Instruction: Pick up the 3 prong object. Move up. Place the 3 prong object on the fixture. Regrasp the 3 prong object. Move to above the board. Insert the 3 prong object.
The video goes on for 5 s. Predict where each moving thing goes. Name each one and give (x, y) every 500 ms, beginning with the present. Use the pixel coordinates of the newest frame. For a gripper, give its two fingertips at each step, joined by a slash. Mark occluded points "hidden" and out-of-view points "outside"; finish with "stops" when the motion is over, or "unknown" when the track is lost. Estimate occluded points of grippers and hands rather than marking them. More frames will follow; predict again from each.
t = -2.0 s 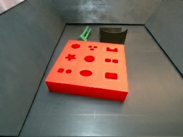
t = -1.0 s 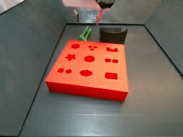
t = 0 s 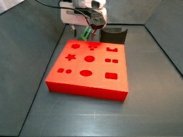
green three-prong peg: (85, 34) (84, 34) (84, 35) (83, 35) (83, 35) (83, 30) (83, 21) (83, 12) (85, 9) (92, 9) (103, 9)
gripper: (92, 40)/(77, 38) (91, 42)/(75, 39) (86, 41)/(79, 40) (86, 41)/(79, 40) (86, 41)/(79, 40) (87, 35)/(79, 34) (87, 26)/(79, 25) (86, 12)/(78, 12) (88, 8)/(79, 8) (97, 16)/(89, 16) (107, 20)/(98, 21)

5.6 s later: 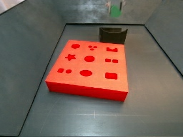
green three-prong peg: (115, 9) (116, 6) (115, 7) (115, 10) (114, 21) (115, 29) stops
gripper: (120, 13)/(111, 13) (122, 6)/(113, 7) (123, 6)/(113, 6) (122, 8)/(113, 7) (120, 23)/(111, 23) (125, 29)/(106, 29) (128, 15)/(108, 15) (133, 1)/(111, 1) outside outside outside

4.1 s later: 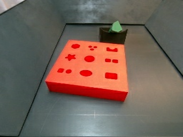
green three-prong peg: (115, 29) (115, 29) (115, 29) (115, 29) (115, 29) (115, 29) (115, 29) (115, 29) (115, 29) (115, 27) (117, 19)
gripper: outside outside outside outside outside outside outside (127, 12)/(108, 11) (125, 25)/(107, 25) (119, 32)/(111, 32) (123, 20)/(114, 20)

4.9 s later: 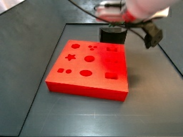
green three-prong peg: (117, 19) hidden hidden hidden hidden hidden (85, 1) (90, 0) (98, 1) (99, 2) (101, 5)
gripper: (122, 23)/(114, 23) (127, 7)/(117, 7) outside outside outside outside outside outside outside outside outside

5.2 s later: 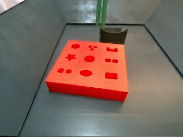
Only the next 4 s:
green three-prong peg: (102, 6) (100, 10) (98, 15) (95, 19) (93, 24) (96, 25) (93, 26) (93, 26) (93, 29)
gripper: outside outside (104, 11)/(96, 7) (99, 15)/(92, 11) (93, 21)/(88, 17) (98, 23)/(94, 19) (94, 23)/(90, 18) (95, 23)/(90, 19) (94, 27)/(89, 22)

